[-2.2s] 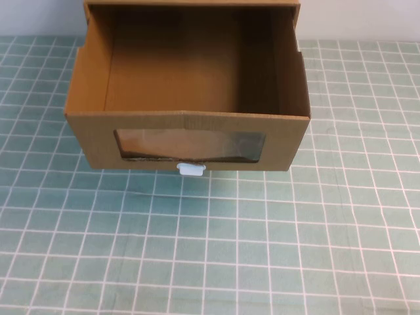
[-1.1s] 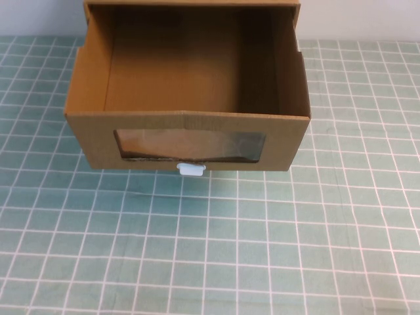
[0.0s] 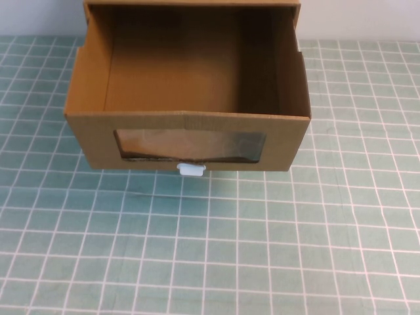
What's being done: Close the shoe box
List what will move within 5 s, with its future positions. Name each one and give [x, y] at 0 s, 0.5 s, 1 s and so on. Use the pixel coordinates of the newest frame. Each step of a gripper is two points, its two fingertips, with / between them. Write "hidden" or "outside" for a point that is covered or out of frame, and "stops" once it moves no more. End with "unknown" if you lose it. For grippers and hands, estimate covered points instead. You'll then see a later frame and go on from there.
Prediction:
brown cardboard shoe box drawer: [188, 89] [188, 89] [188, 89] [188, 89] [188, 89] [188, 89] [188, 89] [189, 85] [190, 75] [190, 66] [190, 66]
right gripper: outside outside outside outside outside [256, 165]/[255, 158] [202, 169]/[204, 163] [186, 155]/[188, 149] [182, 131]/[184, 125] [178, 110]/[180, 104] [176, 107]/[178, 101]

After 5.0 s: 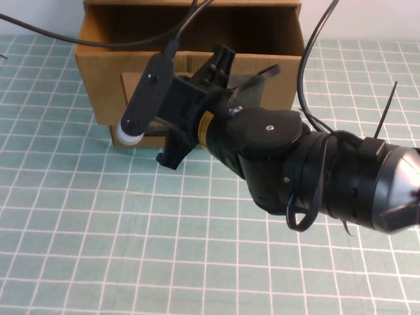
brown cardboard shoe box drawer: [190, 66] [191, 56] [193, 53] [192, 53] [191, 49] [190, 45] stops
right gripper: [176, 107]/[178, 101] [186, 78]/[188, 73] [188, 70]/[190, 65] [177, 76]/[175, 71] [236, 76]/[232, 69] [297, 71]/[293, 63] outside outside outside outside outside

